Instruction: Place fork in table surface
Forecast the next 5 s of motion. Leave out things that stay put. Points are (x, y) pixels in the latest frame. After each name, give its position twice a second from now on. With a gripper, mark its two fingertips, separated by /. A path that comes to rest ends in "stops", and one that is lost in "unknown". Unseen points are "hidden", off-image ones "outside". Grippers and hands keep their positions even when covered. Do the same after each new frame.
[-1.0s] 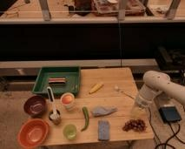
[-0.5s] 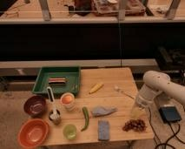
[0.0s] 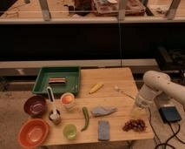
robot's right gripper: (132, 117)/(131, 109) (131, 117)/(131, 109) (131, 117)/(131, 109) (132, 116)/(132, 108) (130, 102)/(131, 94) (131, 94)/(132, 87) (129, 94)/(132, 80) (129, 95)/(131, 81) (127, 95)/(129, 85) (127, 92)/(128, 89) (126, 91)/(126, 90)

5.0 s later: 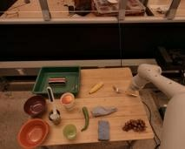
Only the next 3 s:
metal fork: (124, 92) (123, 90) (121, 89) (121, 89) (121, 90) (121, 93) (121, 95)
robot's right gripper: (126, 91)/(126, 90) (125, 90)/(125, 89) (124, 89)/(124, 88) (124, 88)/(124, 87) (123, 90)/(123, 89) (122, 95)/(123, 89) (121, 100)/(123, 87)

